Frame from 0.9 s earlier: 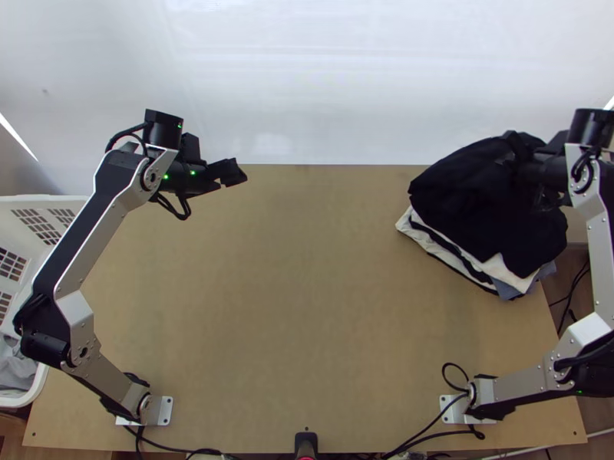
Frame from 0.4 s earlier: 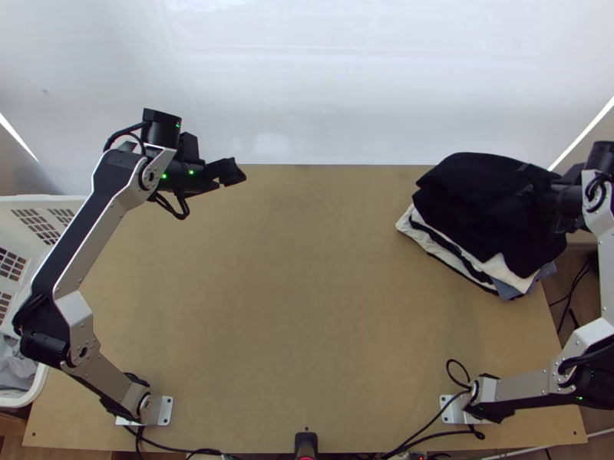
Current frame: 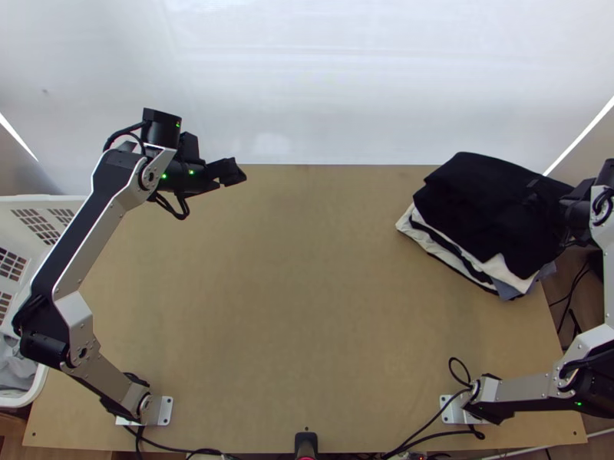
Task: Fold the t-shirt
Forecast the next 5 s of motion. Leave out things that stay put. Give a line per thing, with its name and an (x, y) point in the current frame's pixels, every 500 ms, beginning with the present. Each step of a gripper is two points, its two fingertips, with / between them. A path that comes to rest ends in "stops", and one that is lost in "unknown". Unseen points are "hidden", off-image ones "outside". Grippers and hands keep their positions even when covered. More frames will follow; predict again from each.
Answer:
robot's left gripper: (218, 187)/(247, 179) (216, 187)/(245, 178) (214, 183)/(243, 174) (208, 181)/(237, 171) (207, 182)/(236, 171) (204, 182)/(233, 171) (200, 181)/(229, 170) (198, 186)/(227, 174) (197, 185)/(226, 173) (195, 182)/(224, 170) (201, 185)/(229, 174)
robot's right gripper: (523, 201)/(536, 216) (562, 202)/(594, 229) (557, 146)/(601, 161) (500, 201)/(538, 211) (492, 216)/(528, 225) (534, 158)/(580, 170) (460, 149)/(498, 153) (440, 179)/(475, 182) (468, 159)/(506, 165) (542, 173)/(583, 188) (522, 211)/(556, 225)

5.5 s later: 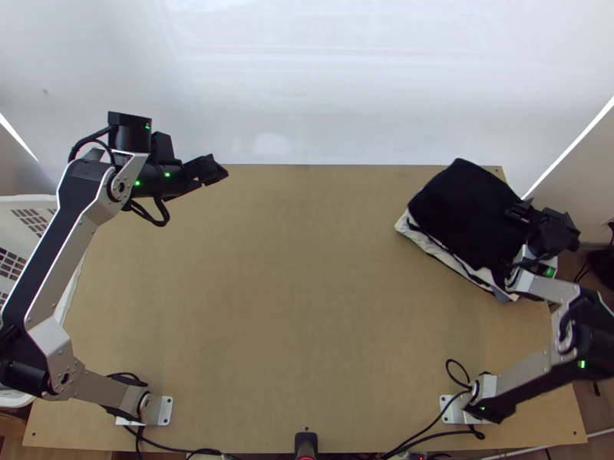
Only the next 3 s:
robot's left gripper: (200, 186)/(229, 174) (193, 181)/(222, 169) (127, 128)/(162, 116) outside/(38, 159) (52, 253)/(100, 247) (103, 271)/(143, 268) (121, 278)/(158, 277)
robot's right gripper: (522, 202)/(557, 216) (517, 152)/(559, 165) (569, 127)/outside (603, 219)/outside (481, 272)/(533, 260) (448, 270)/(488, 264) (445, 276)/(483, 274)

